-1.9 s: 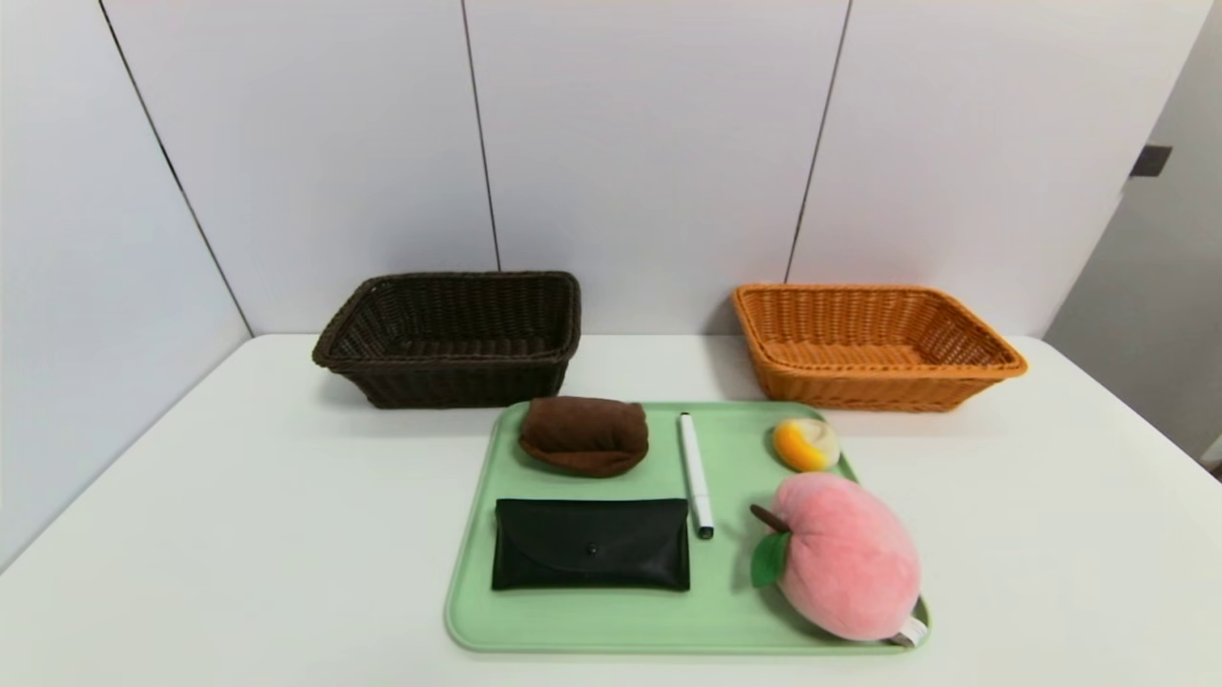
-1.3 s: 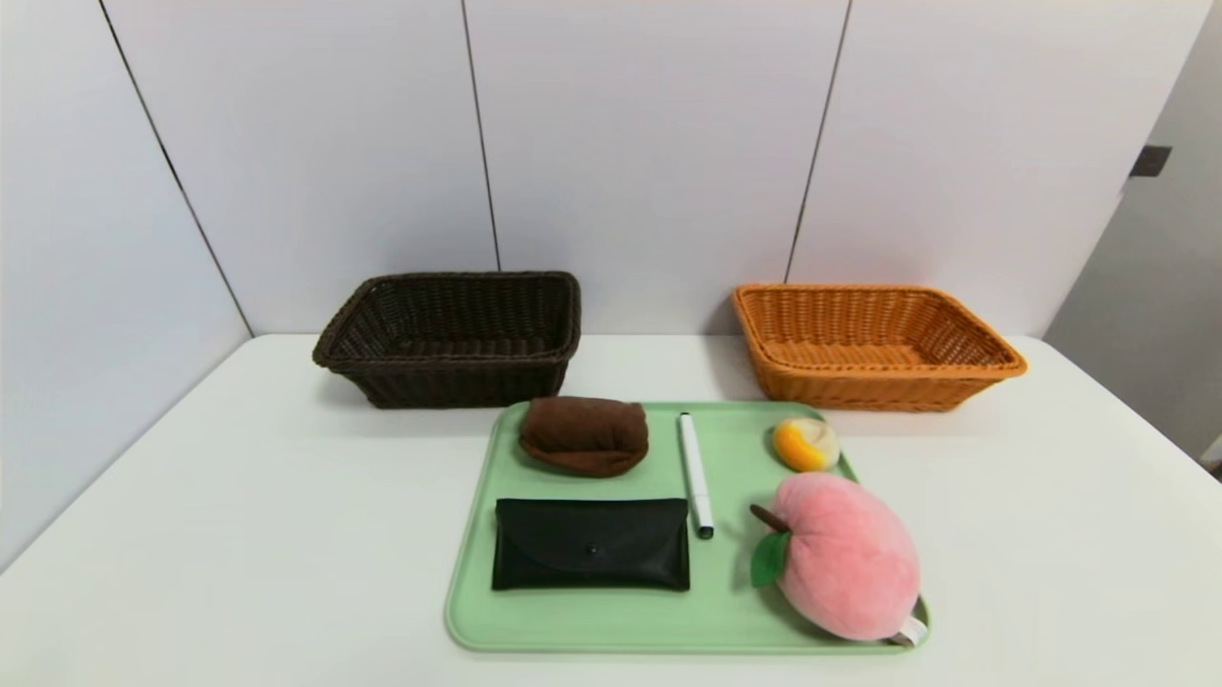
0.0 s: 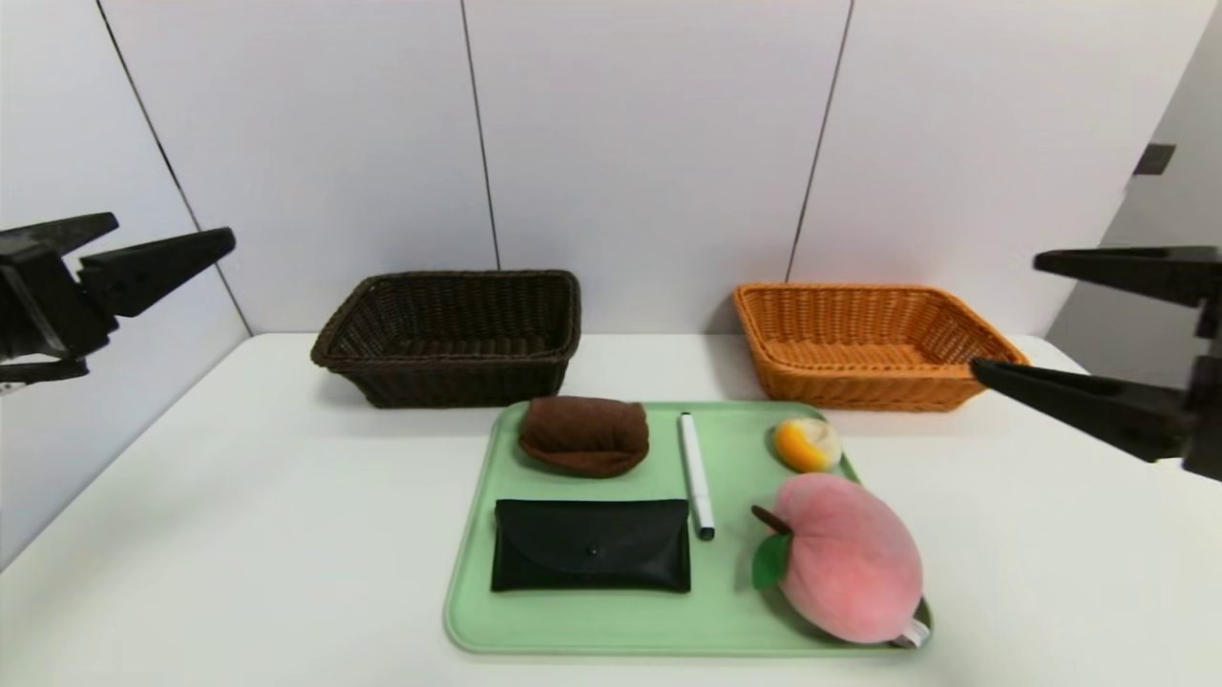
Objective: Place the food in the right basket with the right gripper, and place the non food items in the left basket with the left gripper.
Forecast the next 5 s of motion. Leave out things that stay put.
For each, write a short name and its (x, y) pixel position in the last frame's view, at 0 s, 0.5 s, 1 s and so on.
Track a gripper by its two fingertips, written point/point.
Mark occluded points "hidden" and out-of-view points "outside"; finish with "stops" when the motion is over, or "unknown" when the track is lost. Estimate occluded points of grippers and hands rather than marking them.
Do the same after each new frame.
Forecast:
pink plush peach: (842, 557) (842, 557) (842, 557) (846, 547) (850, 536) (846, 531) (842, 525) (873, 427) (905, 330) (928, 255) (919, 272)
robot's left gripper: (117, 235)/(230, 245) (211, 265)/(311, 281) (229, 285)/(326, 301) (235, 305)/(330, 321) (237, 311)/(331, 327) (237, 317)/(331, 333) (235, 324)/(329, 340) (232, 331)/(327, 347) (231, 331)/(326, 348) (229, 318)/(325, 332) (237, 287)/(331, 299)
robot's right gripper: (966, 375)/(1026, 279) (880, 471)/(942, 400) (854, 580)/(900, 490) (834, 588)/(881, 507) (825, 583)/(874, 508) (809, 583)/(854, 519) (822, 569)/(844, 535) (838, 533)/(858, 500) (895, 344)/(923, 322) (909, 252)/(940, 241) (907, 273)/(936, 265)

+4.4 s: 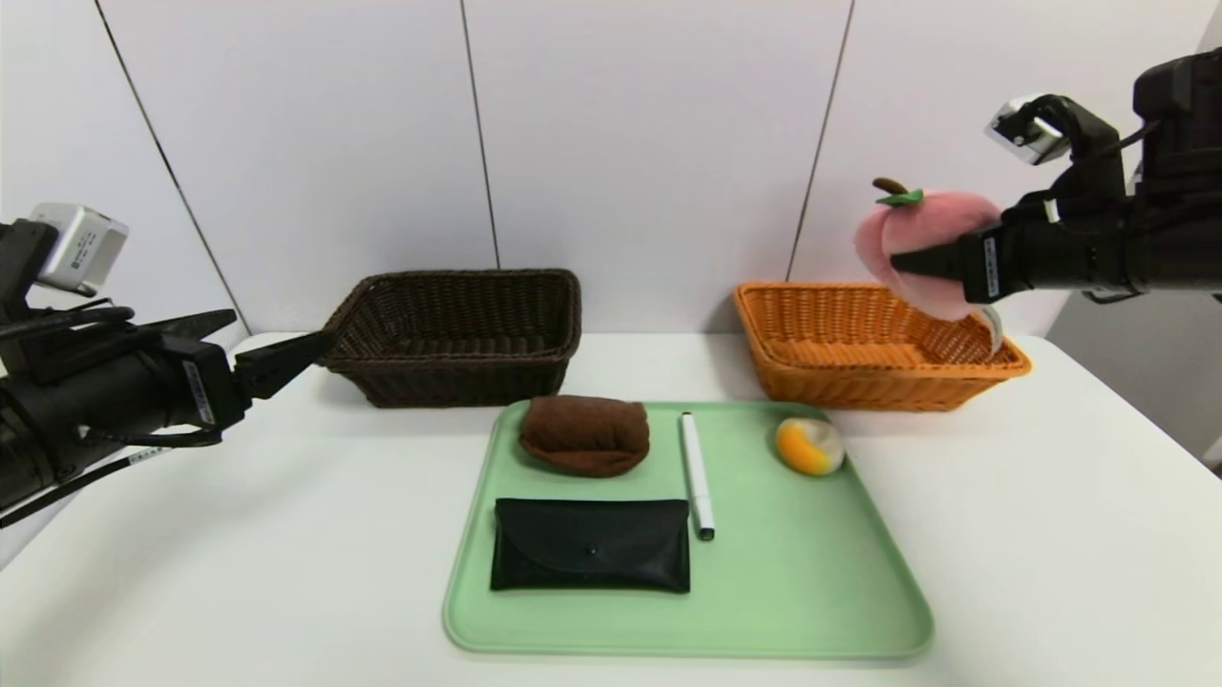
pink plush peach: (930, 252) (921, 268) (913, 284) (913, 293) (915, 299) (914, 314) stops
robot's left gripper: (229, 321)/(324, 335) (235, 295)/(330, 308) (250, 300)/(342, 310) (256, 304)/(346, 313) (257, 305)/(347, 315) (257, 307)/(346, 316) (254, 309)/(344, 318) (254, 319)/(344, 328) (256, 330)/(345, 339) stops
robot's right gripper: (909, 258)/(940, 245) (910, 262)/(939, 254) (899, 296)/(926, 289) (893, 306)/(935, 295) (888, 307)/(946, 292) (899, 297)/(967, 278) (892, 281)/(963, 258) (800, 392)/(857, 346) (826, 504)/(874, 434) (803, 487)/(852, 420) (785, 494)/(832, 429)

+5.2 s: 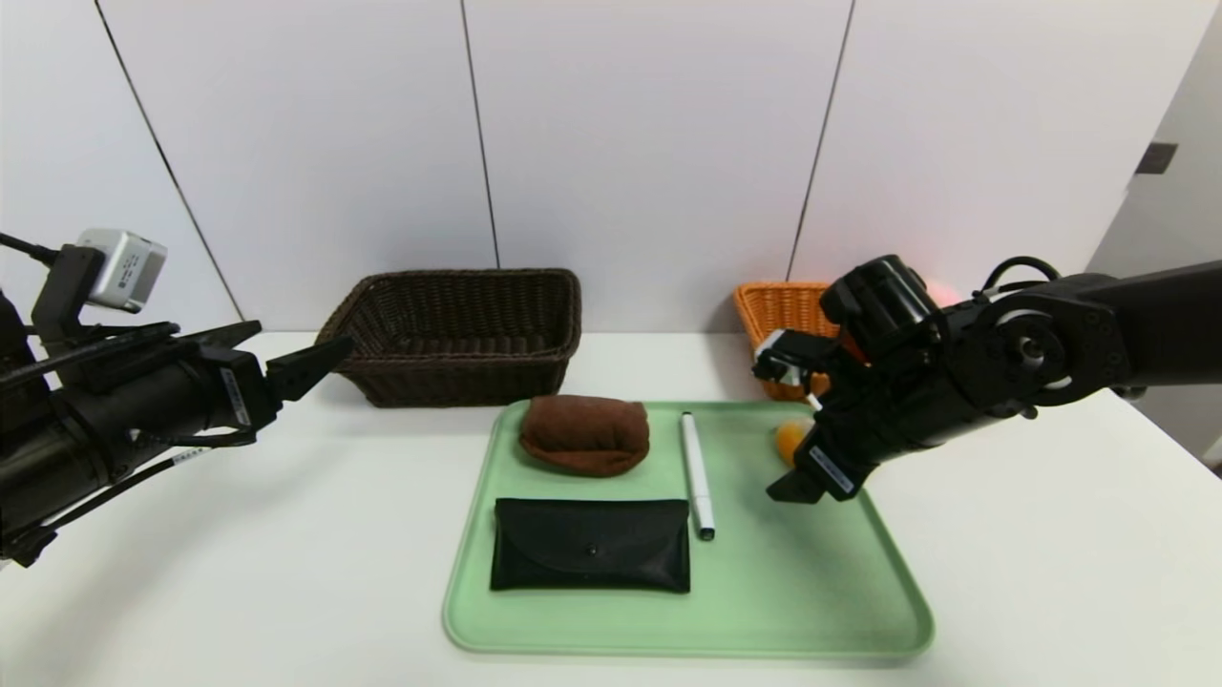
small yellow and white bun: (810, 445) (810, 445) (811, 441) (805, 445) (799, 443) (792, 401) (811, 331) (828, 297) (812, 328) (794, 348) (790, 350)
robot's right gripper: (781, 494)/(826, 430) (784, 491)/(830, 429) (786, 493)/(833, 432) (801, 475)/(821, 449) (811, 463)/(813, 461) (803, 433)/(804, 431) (826, 304)/(828, 303) (841, 299)/(843, 298) (822, 329)/(824, 328) (807, 334)/(838, 320) (802, 319)/(855, 298)

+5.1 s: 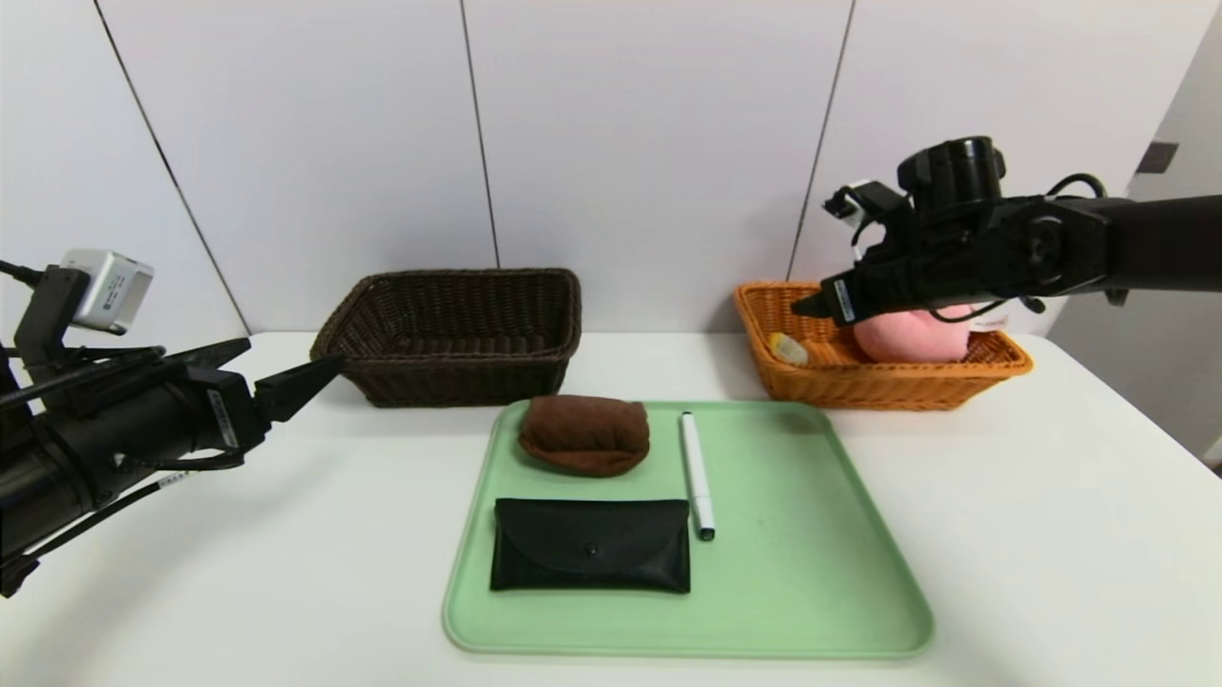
robot's left gripper: (243, 351)/(334, 360) (248, 319)/(340, 332) (340, 278)/(431, 312) (463, 345)/(532, 409) (497, 412)/(544, 503) (565, 449)/(589, 566) (578, 472)/(594, 593) (576, 492)/(591, 615) (582, 493)/(597, 612) (577, 488)/(593, 598) (579, 495)/(596, 602)
robot's right gripper: (807, 304)/(864, 281) (856, 308)/(932, 280) (960, 391)/(1040, 353) (1007, 447)/(1086, 383) (1016, 484)/(1097, 417) (1012, 490)/(1088, 421) (1019, 515)/(1093, 441) (1027, 532)/(1099, 457) (1038, 534)/(1109, 456) (1047, 535)/(1118, 454) (1051, 538)/(1123, 456)

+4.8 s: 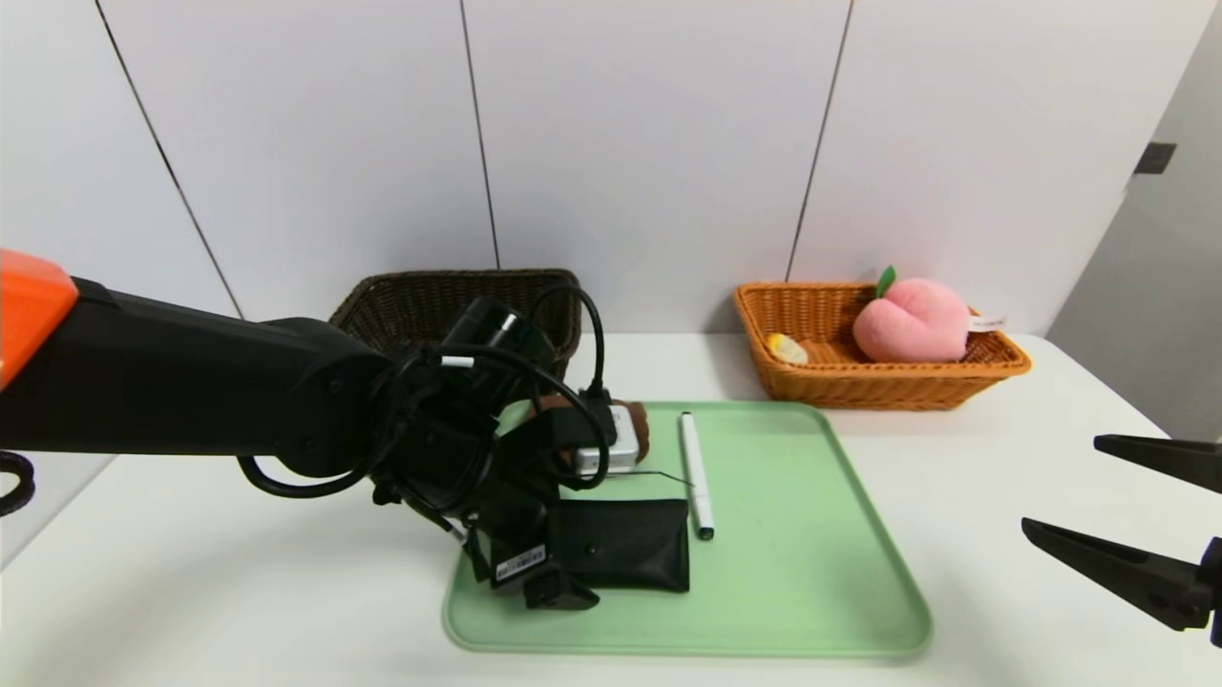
black leather glasses case: (590, 544) (590, 544) (590, 544) (590, 544) (582, 542) (577, 533) (572, 405) (455, 251) (403, 239) (399, 264) (422, 303)
robot's left gripper: (578, 490)/(595, 598) (579, 503)/(595, 610) (579, 506)/(595, 612) (580, 512)/(595, 608) (582, 536)/(589, 580) (580, 537)/(585, 569) (575, 403)/(588, 424) (446, 258)/(463, 266) (408, 248)/(425, 254) (404, 268)/(421, 274) (383, 257)/(426, 271)
robot's right gripper: (1048, 535)/(1120, 454) (1055, 539)/(1126, 455) (1057, 543)/(1129, 456) (1059, 543)/(1130, 455) (1058, 541)/(1129, 454) (1054, 547)/(1124, 461) (1048, 555)/(1120, 472) (1013, 483)/(1087, 425) (973, 442)/(1047, 398) stops

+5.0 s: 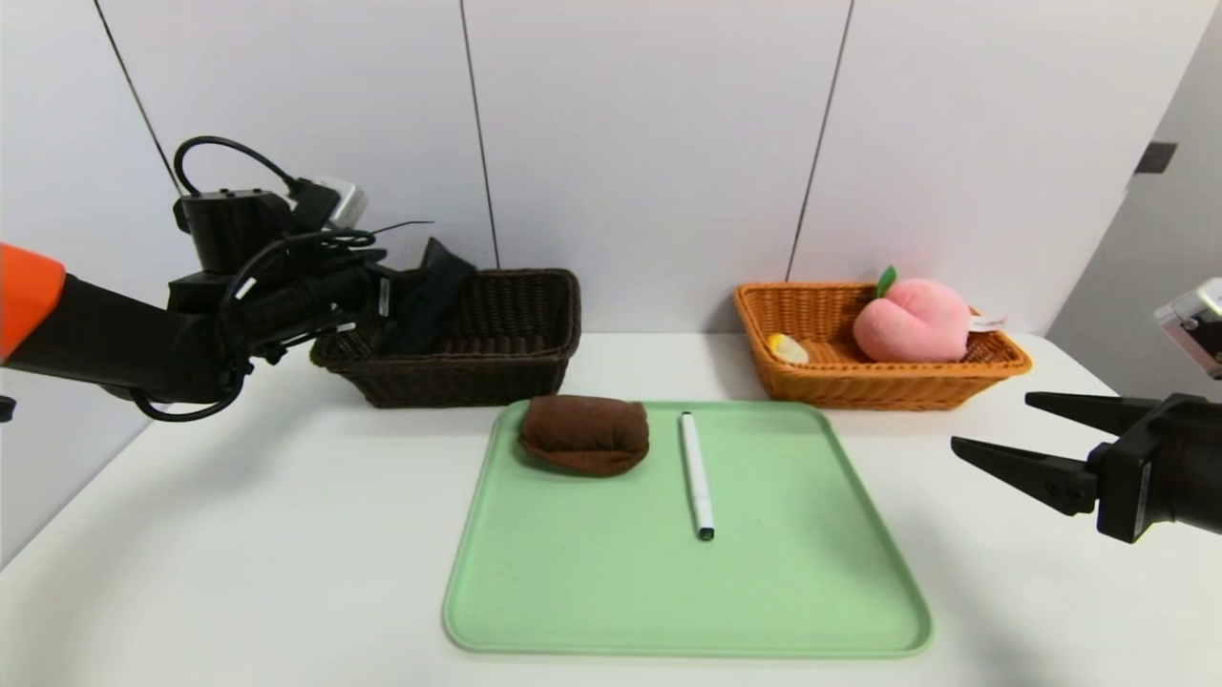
robot's left gripper: (383, 257)/(426, 271) (371, 229)/(430, 249) (421, 222)/(486, 251) (500, 305)/(560, 360) (528, 349)/(582, 418) (563, 367)/(614, 434) (570, 394)/(618, 460) (573, 396)/(620, 461) (576, 399)/(622, 463) (576, 402)/(622, 465) (588, 417)/(609, 445)
robot's right gripper: (971, 450)/(1045, 406) (970, 454)/(1042, 410) (968, 457)/(1041, 414) (968, 465)/(1041, 421) (968, 468)/(1039, 424) (968, 469)/(1039, 426) (968, 476)/(1036, 430) (968, 497)/(1032, 447) (972, 509)/(1035, 457) stops

